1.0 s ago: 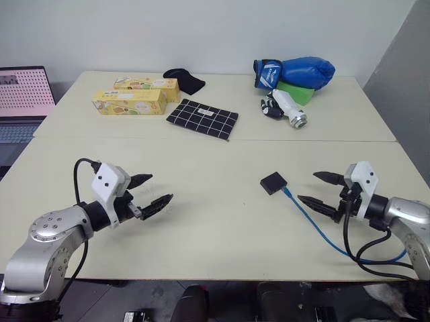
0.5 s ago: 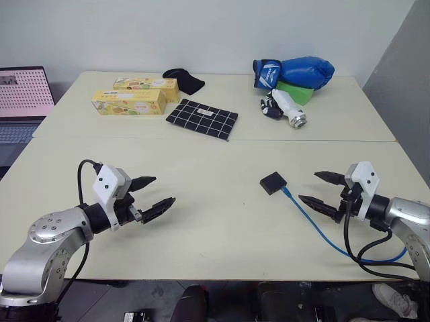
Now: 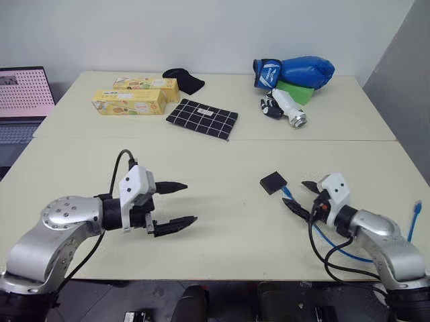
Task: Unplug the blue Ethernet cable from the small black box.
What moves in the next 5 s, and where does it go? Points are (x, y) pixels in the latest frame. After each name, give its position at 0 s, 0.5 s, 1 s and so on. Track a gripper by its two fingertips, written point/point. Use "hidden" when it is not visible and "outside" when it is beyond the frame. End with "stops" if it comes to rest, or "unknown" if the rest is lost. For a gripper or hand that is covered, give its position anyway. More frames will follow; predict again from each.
small black box: (273, 183) (271, 182) (265, 185) (232, 185) (222, 181) (220, 183) (218, 194) stops
blue Ethernet cable: (355, 239) (353, 237) (351, 231) (332, 206) (322, 200) (321, 200) (321, 206) stops
left gripper: (188, 187)/(198, 218) (198, 188)/(204, 220) (199, 186)/(206, 214) (213, 180)/(221, 199) (218, 177)/(226, 190) (222, 181)/(224, 186) (221, 193)/(222, 197) (222, 195)/(222, 201) stops
right gripper: (301, 182)/(282, 198) (296, 184)/(280, 195) (280, 185)/(277, 190) (247, 173)/(247, 179) (237, 168)/(238, 175) (235, 168)/(236, 175) (239, 168)/(243, 191) (240, 170)/(238, 193) (235, 181)/(232, 202) (232, 184)/(228, 203) (233, 186)/(230, 201)

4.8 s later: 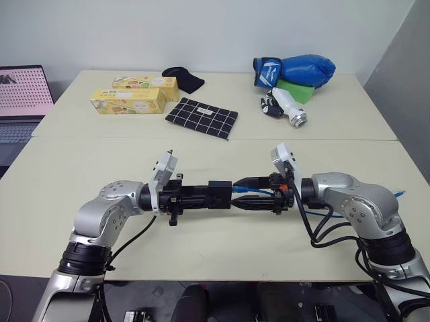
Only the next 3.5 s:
small black box: (220, 195) (220, 198) (216, 201) (202, 194) (187, 165) (153, 150) (134, 156) (132, 161)
blue Ethernet cable: (319, 205) (319, 205) (322, 206) (335, 197) (344, 196) stops
left gripper: (221, 193)/(221, 200) (221, 196)/(221, 203) (217, 199)/(217, 206) (203, 192)/(204, 199) (187, 164)/(190, 169) (152, 148)/(157, 151) (125, 155)/(142, 155) (119, 160)/(143, 160)
right gripper: (232, 184)/(229, 202) (234, 189)/(231, 199) (242, 193)/(240, 198) (267, 164)/(266, 167) (290, 149)/(279, 158) (255, 151)/(243, 169) (222, 159)/(215, 181) (220, 162)/(213, 184)

